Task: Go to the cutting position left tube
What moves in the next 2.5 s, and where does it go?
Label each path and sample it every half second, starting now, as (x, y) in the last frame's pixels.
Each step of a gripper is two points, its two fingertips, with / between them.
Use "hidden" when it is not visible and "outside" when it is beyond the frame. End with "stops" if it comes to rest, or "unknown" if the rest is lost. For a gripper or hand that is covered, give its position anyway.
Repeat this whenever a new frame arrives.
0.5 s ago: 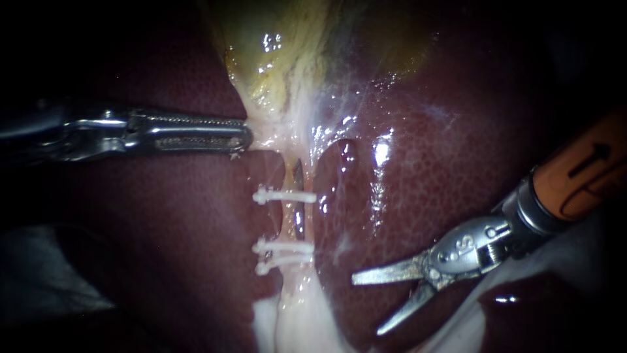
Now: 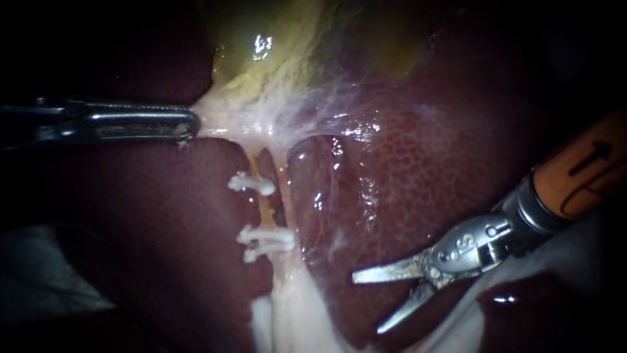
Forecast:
left gripper: (198, 118)/(196, 131) (200, 123)/(198, 137) (202, 127)/(200, 141) (204, 129)/(202, 143) (207, 131)/(205, 145) (209, 132)/(207, 146)
right gripper: (353, 277)/(378, 332) (296, 234)/(309, 286) (258, 208)/(264, 258) (248, 207)/(254, 256) (230, 208)/(237, 256) (200, 209)/(206, 259)

